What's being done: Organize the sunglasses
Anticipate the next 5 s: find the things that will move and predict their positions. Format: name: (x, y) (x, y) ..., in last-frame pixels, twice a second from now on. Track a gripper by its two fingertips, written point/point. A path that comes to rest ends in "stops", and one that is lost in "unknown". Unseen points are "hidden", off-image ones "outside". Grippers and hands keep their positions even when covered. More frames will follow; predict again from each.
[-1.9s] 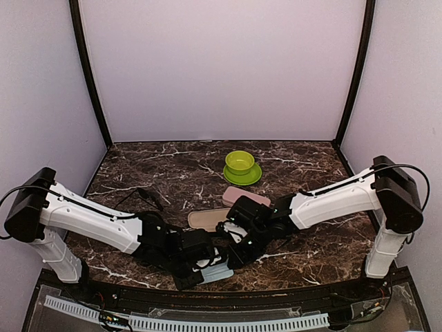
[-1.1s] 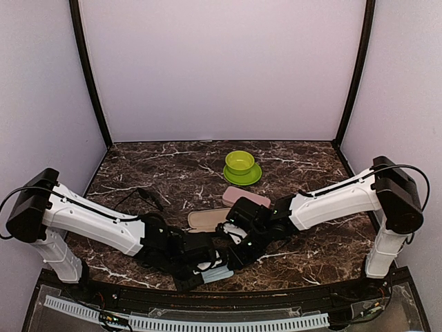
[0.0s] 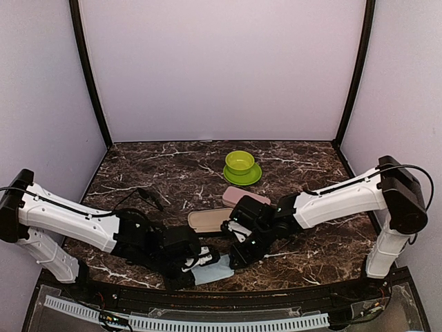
light blue cleaning cloth: (211, 270) (211, 270) (211, 271) (210, 271) (209, 271) (209, 271) (209, 271) (209, 271) (210, 264) (217, 246) (216, 232)
robot's left gripper: (189, 275)/(193, 284) (187, 263)/(193, 271) (185, 264)/(191, 273) (182, 266)/(188, 276) (180, 257)/(188, 267) (179, 264)/(187, 271) (183, 268)/(188, 272) (185, 271)/(186, 272) (190, 263)/(190, 264) (194, 248)/(194, 248) (194, 225)/(194, 226)
robot's right gripper: (231, 267)/(238, 264) (231, 267)/(234, 266) (230, 271)/(232, 270) (233, 271)/(236, 270) (229, 254)/(237, 251) (224, 258)/(230, 253) (220, 257)/(225, 254) (222, 256)/(223, 256) (223, 248)/(224, 248) (232, 232)/(232, 232) (238, 224)/(238, 224)

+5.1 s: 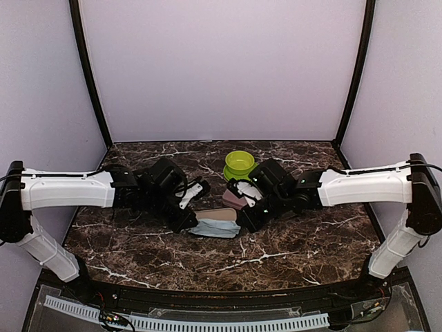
light blue cleaning cloth: (215, 228) (217, 219) (218, 220) (218, 237) (217, 255) (218, 263) (218, 256) (219, 236) (218, 231) (218, 228) (218, 226)
robot's left gripper: (196, 224)/(196, 224) (198, 219)/(198, 219) (199, 221)/(199, 221) (200, 215)/(200, 215) (195, 253)/(195, 253) (195, 268)/(195, 268) (199, 254)/(199, 254) (199, 236)/(199, 236) (198, 229)/(198, 229) (197, 226)/(198, 226) (199, 223)/(199, 223)
robot's right gripper: (238, 222)/(238, 222) (235, 210)/(235, 209) (234, 210)/(235, 209) (237, 208)/(238, 208) (239, 245)/(239, 245) (238, 256)/(238, 255) (237, 246)/(238, 246) (238, 226)/(239, 226) (234, 218)/(235, 218) (233, 214)/(233, 214) (231, 211)/(232, 210)

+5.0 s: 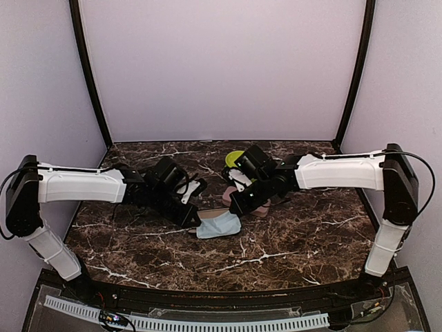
robot's right gripper: (231, 210)/(232, 210) (232, 214)/(233, 214) (231, 215)/(232, 215) (231, 218)/(232, 218) (232, 218)/(233, 218) (233, 218)/(233, 218) (232, 219)/(233, 219) (232, 220)/(232, 220) (231, 221)/(233, 221) (231, 224)/(236, 222) (224, 220)/(228, 219)

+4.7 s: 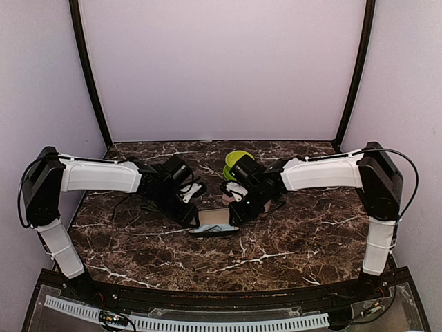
light blue cleaning cloth: (214, 229) (214, 229) (214, 231) (215, 235) (215, 236) (215, 235) (215, 235) (216, 236) stops
black glasses case with beige lining: (213, 223) (213, 223) (214, 225) (215, 228) (215, 229) (215, 230) (215, 230) (216, 230) stops
robot's left gripper: (190, 222)/(198, 226) (199, 217)/(208, 220) (203, 227)/(209, 229) (203, 236)/(208, 239) (200, 238)/(204, 240) (194, 234)/(200, 237) (205, 230)/(211, 233) (211, 239)/(217, 241) (212, 244)/(217, 247) (206, 246)/(211, 249) (206, 234)/(212, 237)
robot's right gripper: (231, 224)/(235, 221) (223, 221)/(227, 220) (225, 231)/(229, 230) (226, 237)/(230, 235) (229, 237)/(233, 235) (229, 241)/(233, 239) (229, 241)/(233, 239) (229, 241)/(233, 239) (231, 241)/(235, 238) (233, 240)/(237, 237) (234, 239)/(238, 237)

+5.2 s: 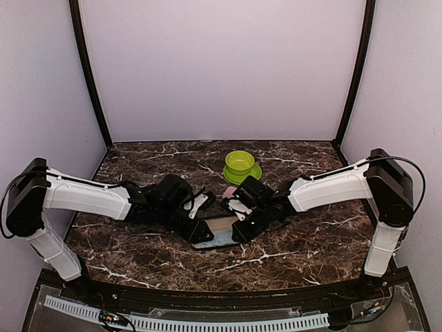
robot's left gripper: (207, 235)/(213, 238) (206, 245)/(211, 248) (202, 251)/(208, 254) (201, 251)/(207, 255) (201, 236)/(209, 240) (195, 230)/(203, 235) (185, 219)/(195, 224) (148, 201)/(160, 202) (124, 187)/(136, 186) (126, 200)/(135, 201) (130, 203)/(131, 203)
robot's right gripper: (234, 239)/(238, 236) (234, 239)/(238, 237) (234, 239)/(238, 237) (234, 239)/(238, 236) (235, 239)/(240, 236) (232, 237)/(237, 234) (229, 229)/(236, 225) (230, 217)/(240, 213) (229, 210)/(239, 205) (233, 211)/(241, 206) (231, 213)/(240, 209)

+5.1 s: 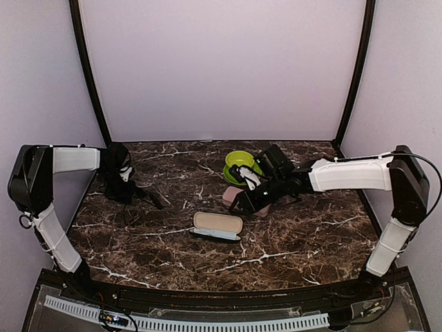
black sunglasses: (144, 201) (154, 196) (170, 202) (176, 203) (181, 204) (185, 203) (188, 195) (192, 187) (194, 180) stops
robot's left gripper: (130, 203)/(130, 203) (142, 197)/(143, 197) (159, 203)/(160, 203) (172, 205)/(172, 205) (174, 202)/(175, 202) (174, 203)/(174, 203) (175, 197)/(176, 197) (184, 181)/(185, 181) (187, 175)/(188, 175) stops
robot's right gripper: (230, 211)/(239, 207) (208, 193)/(218, 188) (193, 194)/(205, 196) (189, 202)/(198, 208) (188, 205)/(197, 211) (188, 206)/(196, 211) (194, 207)/(206, 216) (203, 177)/(216, 192) (219, 167)/(235, 169) (228, 172)/(233, 172) (220, 172)/(238, 171)

